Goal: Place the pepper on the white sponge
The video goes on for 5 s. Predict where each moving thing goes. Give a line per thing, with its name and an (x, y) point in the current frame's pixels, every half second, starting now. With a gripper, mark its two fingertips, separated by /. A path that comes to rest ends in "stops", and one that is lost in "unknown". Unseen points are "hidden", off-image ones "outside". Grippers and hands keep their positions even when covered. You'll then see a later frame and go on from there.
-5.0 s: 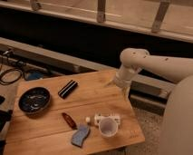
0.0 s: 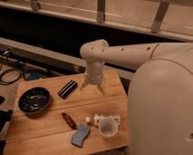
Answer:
robot's right gripper: (83, 91)/(105, 95) (80, 92)/(101, 94) (68, 93)/(89, 90) (64, 95)/(85, 92) (56, 97)/(78, 93) (50, 99)/(72, 93) (54, 103)/(75, 96) (57, 111)/(78, 105) (58, 117)/(79, 111) (54, 117)/(75, 110) (54, 118)/(75, 111)

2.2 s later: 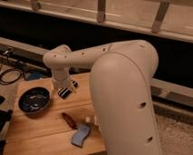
robot's right gripper: (53, 98)/(74, 93) (52, 100)/(74, 94) (56, 105)/(76, 99) (57, 115)/(78, 110) (56, 116)/(76, 110) (54, 116)/(74, 109) (54, 120)/(75, 113) (57, 126)/(76, 120) (64, 126)/(71, 124) (66, 126)/(68, 125) (66, 122)/(67, 122)

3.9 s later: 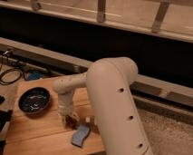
dark red pepper: (70, 121) (70, 120) (71, 119) (71, 117) (72, 116) (72, 114) (73, 113) (72, 114) (78, 126) (81, 137) (79, 133)
robot's right gripper: (62, 127)/(71, 124) (66, 125)/(68, 125) (66, 124)/(67, 123) (67, 114)/(69, 113) (74, 115)/(76, 114) (71, 114)/(72, 114) (73, 115)/(74, 115) (72, 116)/(74, 116) (78, 128)/(79, 128) (78, 141)/(86, 140) (71, 138)/(85, 135)

